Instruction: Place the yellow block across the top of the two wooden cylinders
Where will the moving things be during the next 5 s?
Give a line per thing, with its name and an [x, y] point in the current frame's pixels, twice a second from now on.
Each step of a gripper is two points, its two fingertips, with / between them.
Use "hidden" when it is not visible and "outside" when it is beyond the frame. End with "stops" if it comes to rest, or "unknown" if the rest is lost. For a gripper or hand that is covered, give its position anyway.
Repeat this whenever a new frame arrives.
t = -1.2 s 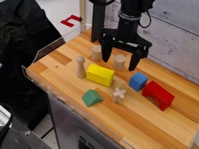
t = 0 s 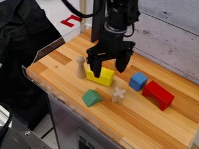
yellow rectangular block: [100, 75] [100, 75] [100, 75] [100, 75] [100, 75] [101, 75] [101, 74] [98, 56] [101, 44] [108, 47] [111, 49]
black robot gripper: [97, 77]/[121, 72] [100, 82]/[116, 70] [99, 83]/[111, 68] [95, 81]/[107, 66] [96, 81]/[106, 67] [98, 82]/[107, 69] [99, 82]/[106, 71] [94, 63]/[102, 53] [98, 51]/[105, 42] [106, 54]/[112, 45] [108, 55]/[115, 46]

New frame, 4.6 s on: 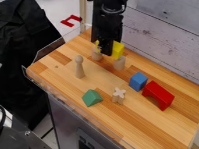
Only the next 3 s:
black robot gripper: [107, 55]/[113, 45] [108, 55]/[115, 45] [108, 54]/[115, 44] [107, 54]/[114, 45] [105, 57]/[112, 47] [102, 58]/[111, 47] [101, 58]/[113, 45]

